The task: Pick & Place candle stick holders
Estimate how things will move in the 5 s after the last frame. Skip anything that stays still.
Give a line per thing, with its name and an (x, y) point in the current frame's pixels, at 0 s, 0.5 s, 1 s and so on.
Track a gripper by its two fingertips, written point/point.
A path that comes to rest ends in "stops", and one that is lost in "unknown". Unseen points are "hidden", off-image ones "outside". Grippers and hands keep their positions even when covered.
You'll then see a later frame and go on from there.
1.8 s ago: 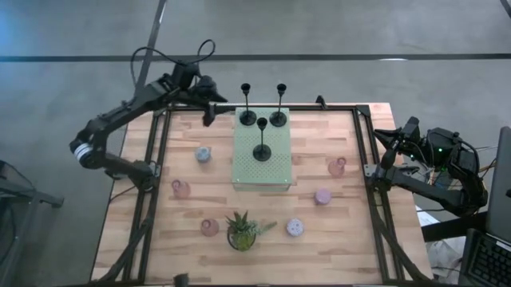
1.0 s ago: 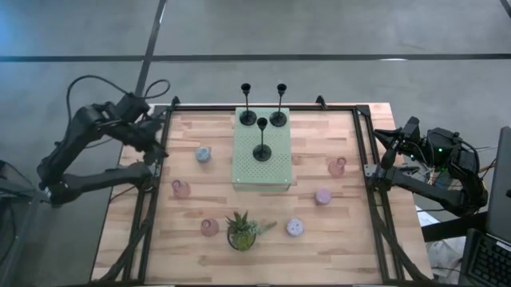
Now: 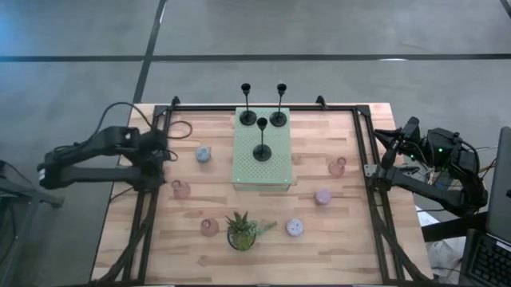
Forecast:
pink glass candle holder: (181, 189) (183, 188) (185, 186) (192, 178) (208, 159) (227, 142) (241, 129) (242, 130) (242, 131) (243, 134) (244, 136)
robot's left gripper: (165, 176)/(168, 183) (173, 175)/(177, 181) (176, 179)/(180, 183) (184, 177)/(185, 178) (201, 156)/(202, 156) (219, 133)/(221, 133) (235, 124)/(236, 124) (235, 125)/(237, 125) (235, 125)/(237, 125) (238, 127)/(239, 127) (237, 129)/(240, 129)

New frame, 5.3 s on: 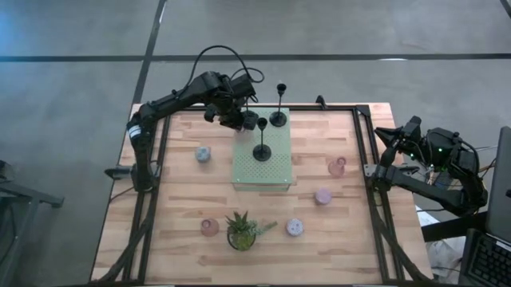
robot's left gripper: (237, 129)/(240, 130) (237, 129)/(240, 130) (235, 128)/(242, 130) (239, 120)/(245, 122) (222, 104)/(228, 107) (212, 119)/(216, 125) (219, 139)/(219, 146) (231, 143)/(231, 150) (235, 140)/(235, 148) (233, 134)/(235, 141) (237, 132)/(239, 139)

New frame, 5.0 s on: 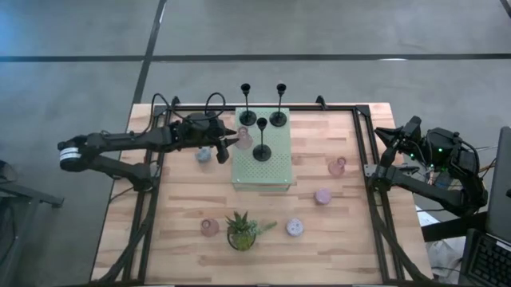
pink glass candle holder: (244, 138) (244, 138) (244, 137) (245, 135) (247, 133) (248, 130) (252, 128) (257, 128) (260, 131) stops
robot's left gripper: (237, 132)/(239, 139) (237, 130)/(240, 139) (242, 130)/(246, 139) (249, 129)/(252, 136) (250, 126)/(253, 132) (251, 124)/(253, 129) (256, 121)/(259, 126) (260, 121)/(262, 127) (264, 123)/(266, 129) stops

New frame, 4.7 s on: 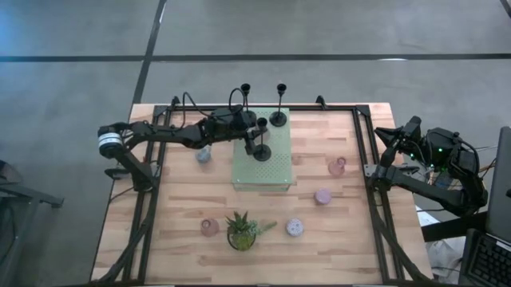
robot's left gripper: (264, 123)/(267, 129) (265, 123)/(267, 129) (265, 123)/(267, 129) (265, 122)/(268, 129) (264, 118)/(269, 130) (262, 114)/(268, 127) (247, 113)/(252, 127) (208, 153)/(205, 167) (189, 196)/(182, 208) (198, 218)/(191, 229) (207, 219)/(200, 230)

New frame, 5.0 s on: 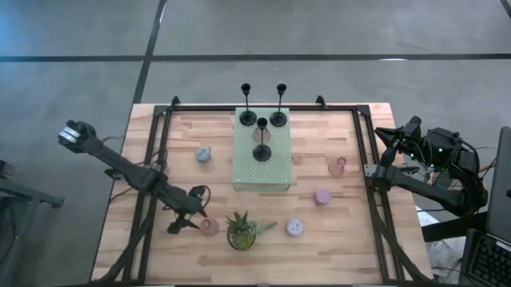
pink glass candle holder: (209, 227) (209, 227) (209, 227) (208, 224) (213, 176) (232, 144) (243, 139) stops
robot's left gripper: (207, 219)/(200, 230) (212, 221)/(205, 232) (216, 228)/(211, 236) (216, 225)/(211, 232) (222, 172)/(221, 181) (241, 134)/(243, 141) (248, 132)/(251, 138) (249, 131)/(253, 138) stops

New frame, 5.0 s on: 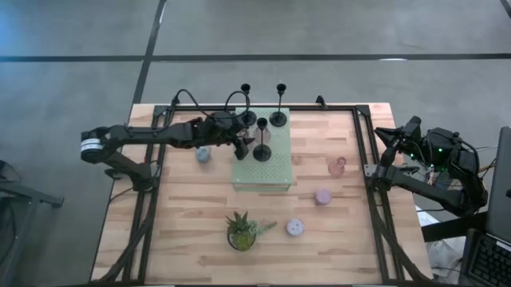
robot's left gripper: (249, 128)/(255, 138) (245, 126)/(252, 141) (212, 129)/(218, 144) (197, 138)/(202, 150) (201, 154)/(205, 158) (200, 154)/(205, 157) (202, 138)/(206, 148) stops
robot's right gripper: (374, 130)/(375, 129) (374, 130)/(375, 129) (374, 130)/(375, 129) (375, 129)/(376, 128) (380, 124)/(381, 123) (379, 124)/(380, 123) (370, 115)/(371, 115) (348, 132)/(349, 131) (357, 150)/(357, 149) (329, 134)/(329, 133) (283, 151)/(283, 149)

